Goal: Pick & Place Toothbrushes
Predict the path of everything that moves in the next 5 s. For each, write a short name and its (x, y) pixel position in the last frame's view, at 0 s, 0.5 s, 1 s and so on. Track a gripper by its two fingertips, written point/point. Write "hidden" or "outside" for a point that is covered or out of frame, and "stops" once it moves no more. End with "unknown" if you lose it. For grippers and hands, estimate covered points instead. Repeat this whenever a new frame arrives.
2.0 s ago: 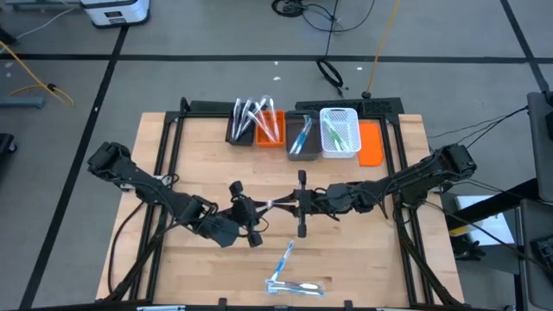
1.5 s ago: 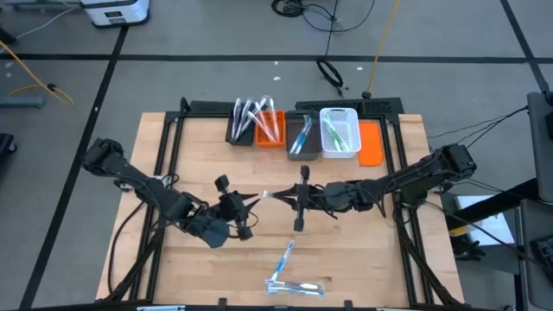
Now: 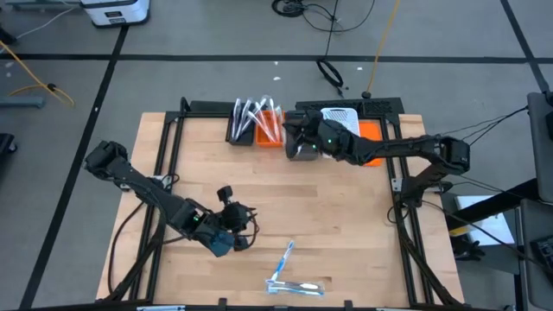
robot's left gripper: (256, 208)/(257, 212) (268, 223)/(269, 227) (268, 225)/(269, 229) (268, 225)/(268, 229) (268, 225)/(268, 229) (268, 225)/(268, 229) (266, 228)/(266, 232) (260, 231)/(260, 235) (249, 232)/(249, 236) stops
robot's right gripper: (283, 124)/(283, 124) (275, 120)/(275, 120) (275, 115)/(275, 115) (274, 117)/(274, 117) (277, 119)/(280, 116) (274, 121)/(279, 117) (260, 152)/(262, 147) (262, 206)/(261, 200) (279, 252)/(276, 245) (288, 258)/(285, 251) (290, 252)/(288, 245)

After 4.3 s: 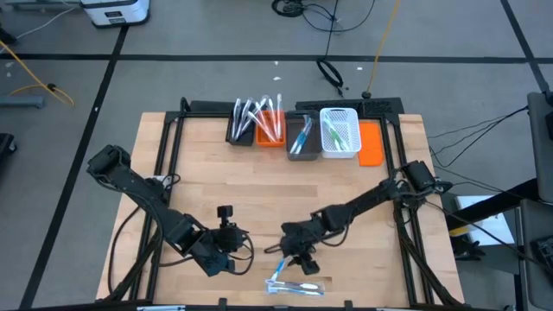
blue wrapped toothbrush: (281, 264) (281, 264) (279, 256) (277, 248) (273, 234) (270, 229) (269, 225) (269, 222) (269, 219) stops
robot's left gripper: (249, 232)/(249, 236) (250, 231)/(250, 235) (250, 231)/(250, 235) (251, 229)/(251, 233) (255, 232)/(255, 236) (259, 229)/(259, 233) (260, 228)/(261, 232) (260, 224)/(261, 228) (259, 215)/(260, 220) (261, 213)/(261, 227) (262, 221)/(262, 229)
robot's right gripper: (287, 265)/(284, 258) (290, 256)/(287, 249) (292, 250)/(290, 243) (290, 242)/(290, 242) (286, 229)/(286, 229) (285, 222)/(285, 222) (285, 219)/(285, 219) (285, 216)/(285, 216) (285, 216)/(285, 216) (285, 213)/(285, 213) (283, 212)/(283, 212)

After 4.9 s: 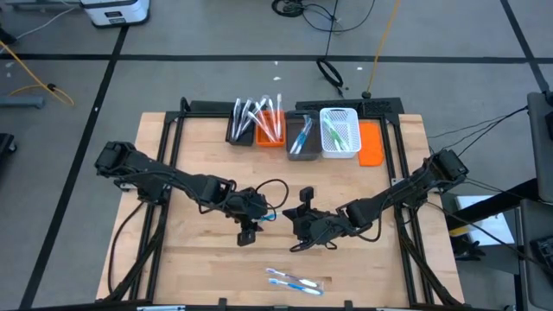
blue wrapped toothbrush: (269, 217) (269, 214) (272, 209) (279, 183) (292, 153) (300, 134) (301, 125) (299, 122) (299, 124) (301, 132) (301, 135)
robot's left gripper: (262, 220)/(262, 230) (261, 221)/(261, 222) (259, 213)/(259, 213) (268, 192)/(268, 192) (284, 164)/(284, 165) (295, 144)/(296, 145) (298, 129)/(298, 129) (298, 131)/(299, 132) (295, 133)/(298, 135) (294, 132)/(300, 135) (301, 144)/(305, 148)
robot's right gripper: (283, 212)/(283, 212) (283, 212)/(283, 212) (284, 212)/(285, 208) (291, 223)/(291, 217) (295, 233)/(295, 229) stops

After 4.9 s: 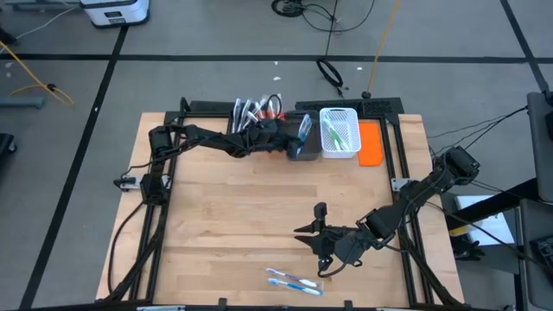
purple wrapped toothbrush: (293, 278) (293, 278) (293, 278) (293, 278) (293, 278) (293, 278) (293, 278) (293, 278) (289, 271) (282, 255) (273, 247)
robot's left gripper: (299, 139)/(304, 142) (303, 178)/(304, 183) (283, 212)/(282, 218) (263, 240)/(262, 247) (256, 255)/(254, 262) (261, 266)/(259, 274) (265, 265)/(263, 273) (267, 268)/(265, 275) (265, 263)/(265, 263) (262, 240)/(262, 240) (255, 229)/(255, 229)
robot's right gripper: (295, 236)/(295, 231) (295, 237)/(295, 232) (296, 237)/(295, 232) (296, 237)/(296, 232) (296, 237)/(296, 232) (296, 237)/(296, 232) (296, 237)/(296, 232) (296, 237)/(295, 232) (296, 237)/(295, 232) (295, 235)/(295, 230) (284, 222)/(284, 218)

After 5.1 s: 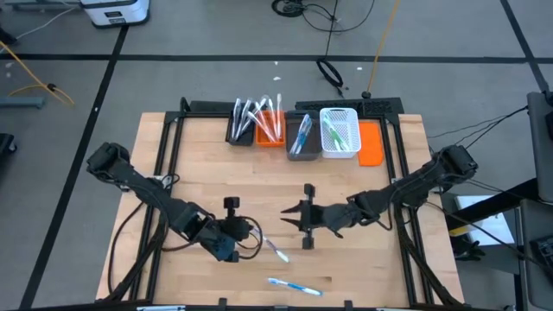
purple wrapped toothbrush: (270, 245) (269, 244) (268, 243) (268, 242) (267, 233) (270, 227) (272, 224) (273, 219) (273, 210) (273, 205) (276, 210)
robot's left gripper: (253, 227)/(253, 227) (253, 224)/(253, 224) (255, 223)/(255, 223) (256, 223)/(256, 223) (258, 216)/(258, 216) (264, 212)/(264, 212) (265, 212)/(265, 212) (264, 210)/(265, 213) (248, 202)/(250, 209) (249, 201)/(251, 208) (253, 203)/(255, 210)
robot's right gripper: (281, 218)/(282, 213) (279, 219)/(279, 214) (271, 219)/(271, 213) (268, 220)/(268, 213) (267, 224)/(267, 216) (265, 223)/(264, 214) (265, 216)/(265, 215) (265, 216)/(265, 215) (267, 205)/(267, 205) (269, 199)/(269, 198) (272, 209)/(272, 208)

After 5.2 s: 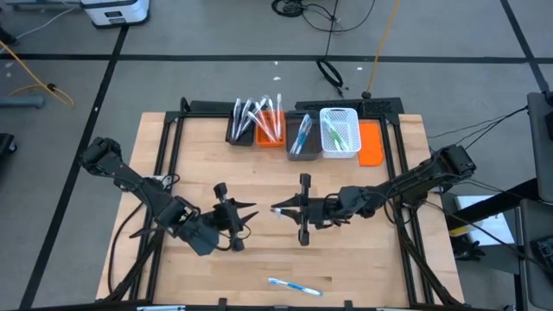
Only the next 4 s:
purple wrapped toothbrush: (277, 213) (277, 213) (277, 213) (272, 202) (267, 191) (261, 176) (250, 146) (239, 117) (241, 120)
robot's left gripper: (256, 203)/(258, 210) (272, 208)/(273, 215) (277, 207)/(278, 215) (281, 202)/(281, 208) (278, 202)/(278, 203) (264, 170)/(264, 171) (256, 140)/(256, 140) (241, 113)/(241, 113) (242, 113)/(242, 113)
robot's right gripper: (272, 208)/(272, 207) (272, 208)/(272, 208) (272, 208)/(272, 208) (272, 208)/(272, 207) (271, 209)/(271, 205) (274, 206)/(275, 197) (277, 218)/(278, 210) stops

